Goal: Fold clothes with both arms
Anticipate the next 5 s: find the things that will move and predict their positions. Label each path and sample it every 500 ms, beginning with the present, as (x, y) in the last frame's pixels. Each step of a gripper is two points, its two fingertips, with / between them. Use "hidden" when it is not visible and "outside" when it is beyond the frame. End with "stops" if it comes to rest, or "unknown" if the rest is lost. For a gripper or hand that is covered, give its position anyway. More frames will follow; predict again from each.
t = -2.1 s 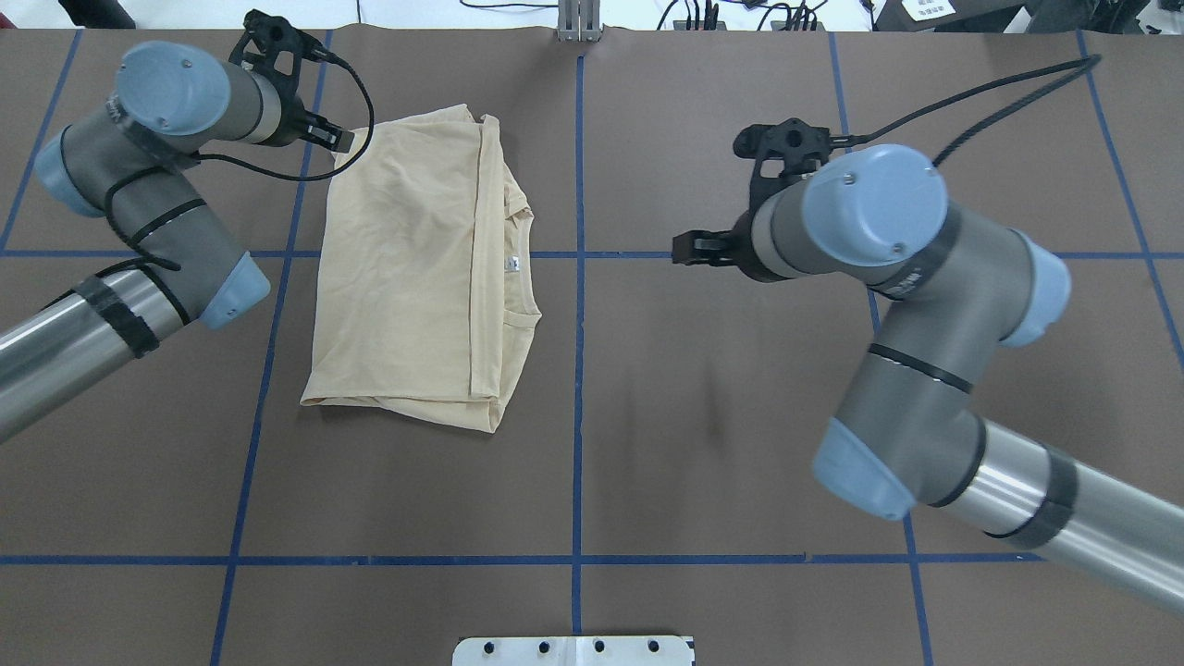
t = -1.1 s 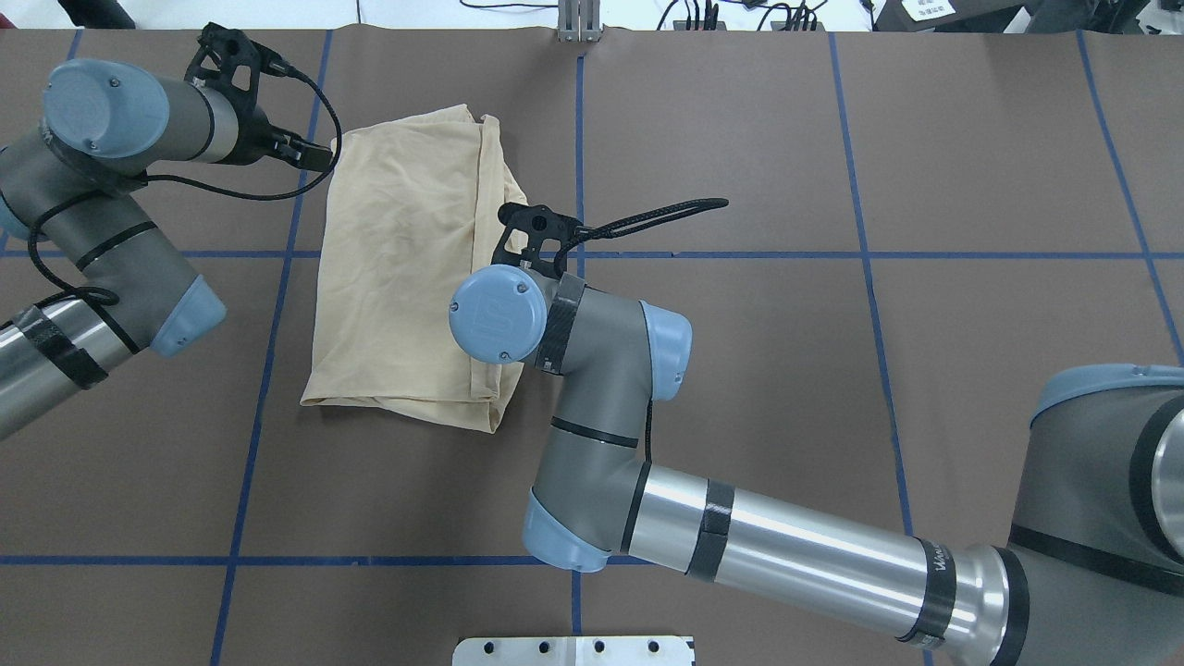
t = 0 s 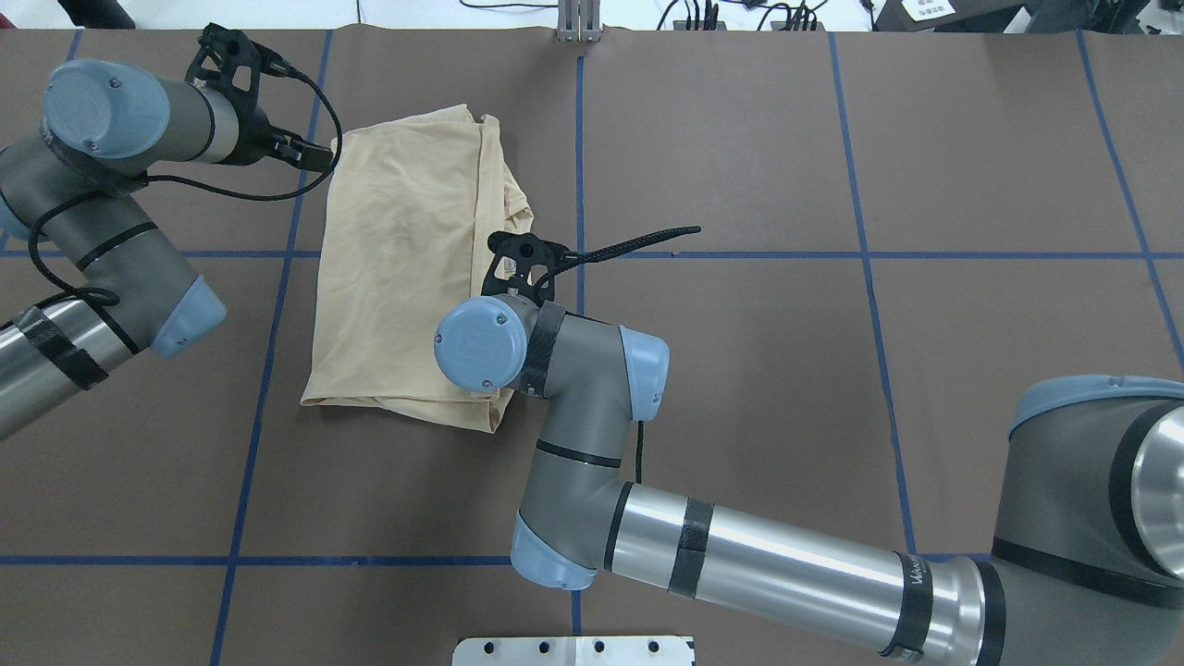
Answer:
cream shirt: (418, 272) (457, 297) (496, 321) (520, 340) (525, 348) (525, 348) (525, 348) (531, 348) (535, 348) stops
robot's right gripper: (523, 314)/(548, 320) (528, 315)/(529, 316) (601, 348)/(601, 348) (648, 398)/(650, 398) (630, 381)/(667, 384) (564, 330)/(632, 333) (574, 332)/(638, 330) (588, 334)/(652, 326) (625, 316)/(688, 304) (706, 329)/(771, 313) (640, 339)/(711, 331)

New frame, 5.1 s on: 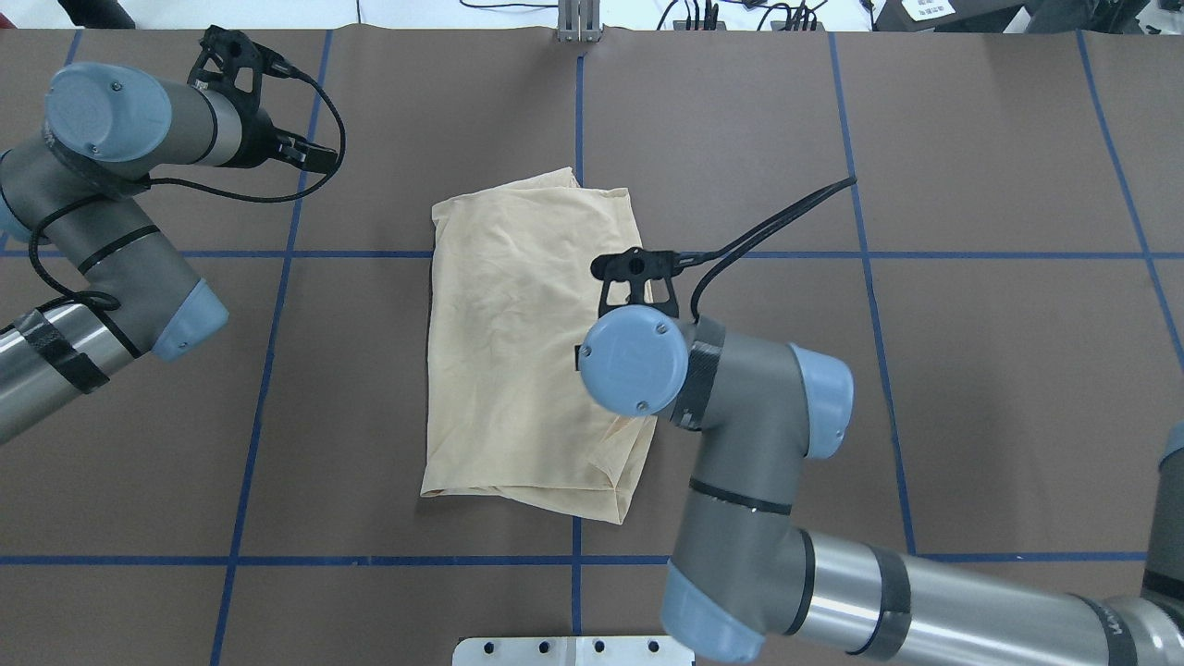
robot's left gripper: (272, 130)/(332, 158) (271, 129)/(332, 156) (272, 129)/(332, 156) (274, 129)/(334, 156) (292, 159)/(353, 178) (334, 300)/(395, 309) (379, 416)/(444, 416) (408, 465)/(468, 464) (424, 482)/(468, 482) (443, 487)/(463, 486) (456, 484)/(458, 484)
robot's right gripper: (615, 354)/(686, 350) (567, 436)/(638, 441) (595, 461)/(664, 462) (669, 462)/(741, 459) (650, 445)/(727, 445) (658, 413)/(736, 413) (690, 389)/(767, 387) (714, 392)/(788, 388) (717, 391)/(791, 387) (717, 391)/(790, 388) (681, 387)/(754, 389)

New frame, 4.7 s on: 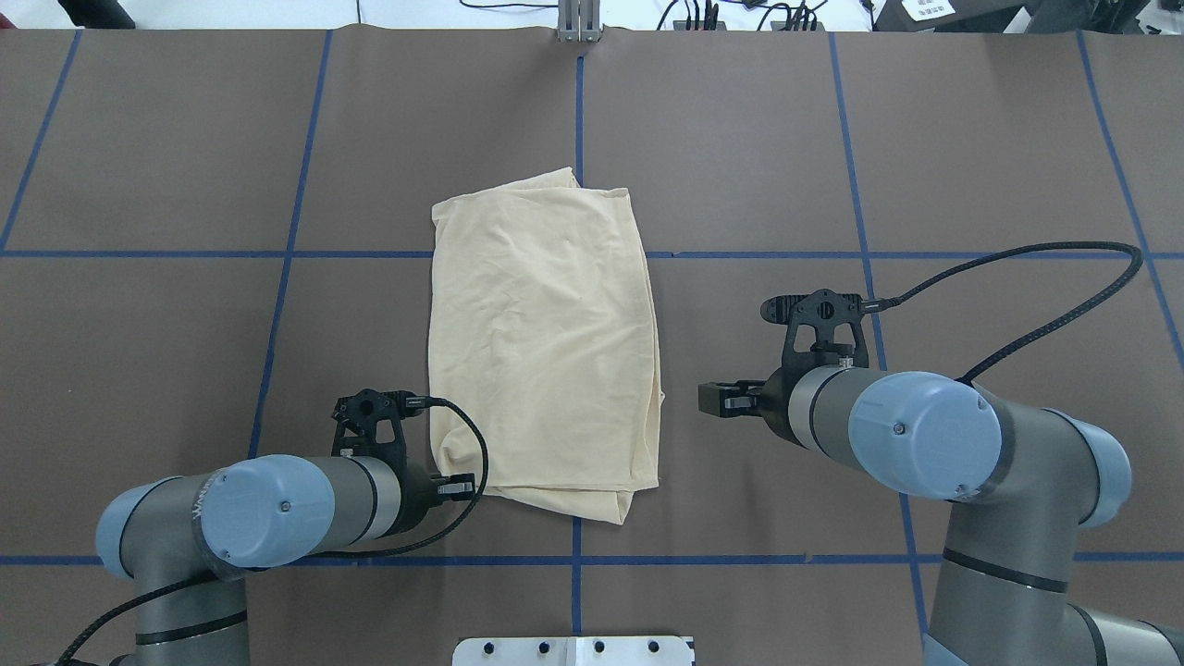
robot's left gripper: (455, 486)/(457, 486) (457, 484)/(459, 484) (459, 483)/(460, 483) (461, 479)/(463, 479) (460, 479)/(462, 478) (460, 478)/(462, 478) (461, 478)/(463, 478) (462, 478)/(464, 478) (463, 478)/(465, 478) (474, 480)/(476, 480) (473, 515)/(475, 515)
robot's right gripper: (713, 392)/(787, 389) (656, 389)/(727, 397) (613, 445)/(680, 466) (594, 476)/(657, 497) (594, 477)/(653, 496) (583, 472)/(636, 492) (588, 473)/(634, 491) (594, 474)/(623, 487) (605, 472)/(609, 474) (624, 476)/(628, 477) (644, 504)/(648, 505)

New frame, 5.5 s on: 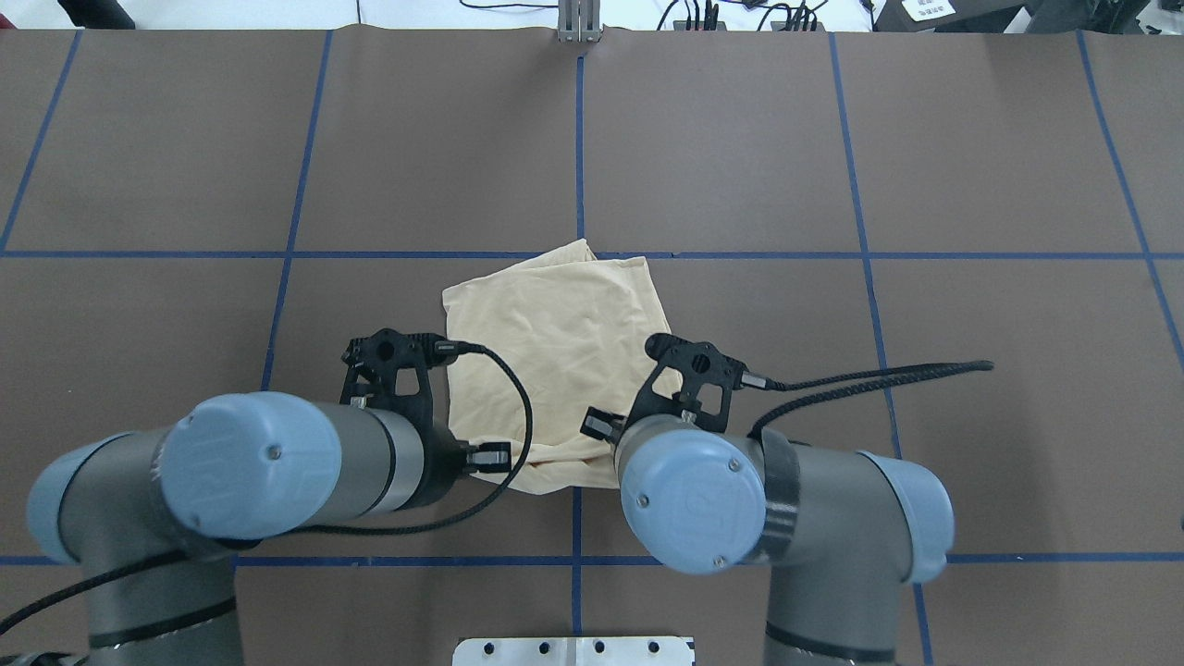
cream shirt: (559, 372) (557, 348) (551, 330) (551, 321) stops
robot's left gripper: (481, 459)/(483, 459) (459, 317)/(461, 317) (451, 265)/(453, 265) (434, 238)/(459, 242) (371, 218)/(437, 238) (218, 180)/(286, 214) outside outside outside outside outside
robot's right gripper: (636, 434)/(640, 435) (613, 303)/(616, 305) (591, 255)/(594, 256) (586, 225)/(618, 232) (562, 198)/(632, 211) (682, 165)/(760, 171) (981, 155)/(1063, 142) outside outside outside outside

